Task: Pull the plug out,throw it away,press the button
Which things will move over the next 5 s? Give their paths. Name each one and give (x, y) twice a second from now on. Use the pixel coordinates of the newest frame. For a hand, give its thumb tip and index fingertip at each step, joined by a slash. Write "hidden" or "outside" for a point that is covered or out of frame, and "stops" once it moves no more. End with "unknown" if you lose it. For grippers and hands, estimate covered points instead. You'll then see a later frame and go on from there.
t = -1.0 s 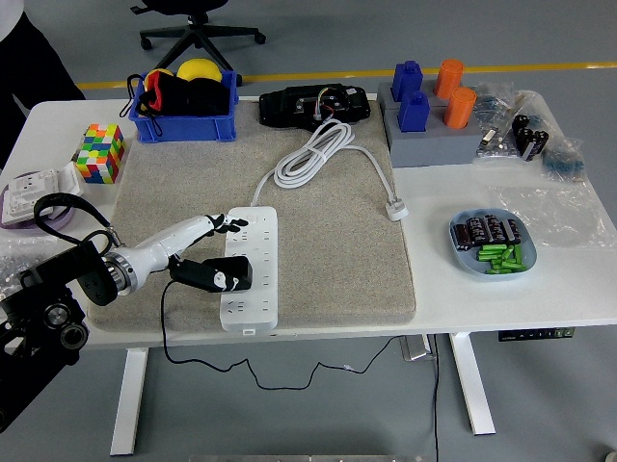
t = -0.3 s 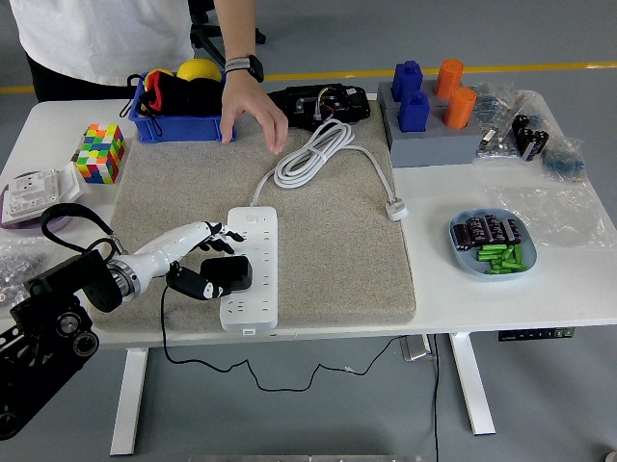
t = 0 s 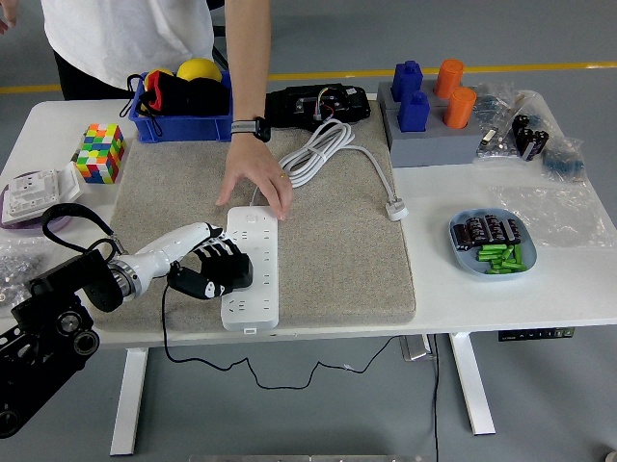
black power adapter plug: (228, 272) (230, 268) (204, 223) (185, 230) (179, 229) (179, 229) (179, 229) hidden hidden hidden (179, 229)
white and black robot hand: (224, 289)/(238, 253) (227, 283)/(241, 248) (203, 240)/(213, 204) (188, 245)/(194, 213) (196, 238)/(201, 187) (242, 226)/(252, 179) (250, 216)/(263, 209) (249, 214)/(262, 213) (241, 217)/(255, 217) (239, 200)/(253, 199) (219, 169)/(227, 152)
human hand with wristwatch on the right: (218, 204)/(278, 217) (225, 215)/(280, 227) (232, 206)/(281, 228) (248, 201)/(280, 220) (248, 201)/(281, 220) (248, 201)/(281, 220) (248, 201)/(281, 220) (248, 201)/(281, 220) (248, 201)/(281, 220) (248, 201)/(280, 220) (192, 150)/(219, 165)
human hand on the left: (13, 27)/(3, 34) (27, 39)/(17, 49) (37, 59)/(28, 68) (45, 59)/(37, 69) (48, 64)/(39, 75) (53, 64)/(44, 76) (54, 66)/(45, 78) (55, 67)/(47, 79) (57, 67)/(49, 80) (55, 67)/(48, 78) (51, 64)/(45, 74)

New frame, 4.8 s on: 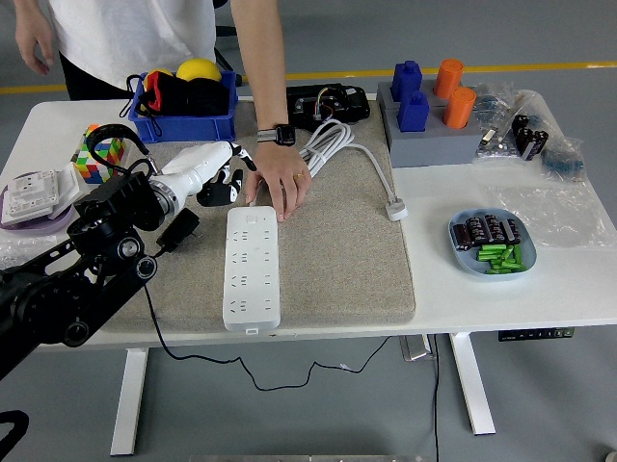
white and black robot hand: (239, 171)/(255, 169) (188, 166)/(186, 125) (135, 184)/(124, 141) (130, 186)/(120, 143) (131, 181)/(121, 139) (134, 183)/(124, 141) (129, 186)/(120, 144) (131, 184)/(121, 144) (133, 181)/(122, 142) stops
human hand with wristwatch on the right: (248, 201)/(281, 220) (108, 72)/(127, 82) outside outside outside outside outside outside outside outside outside

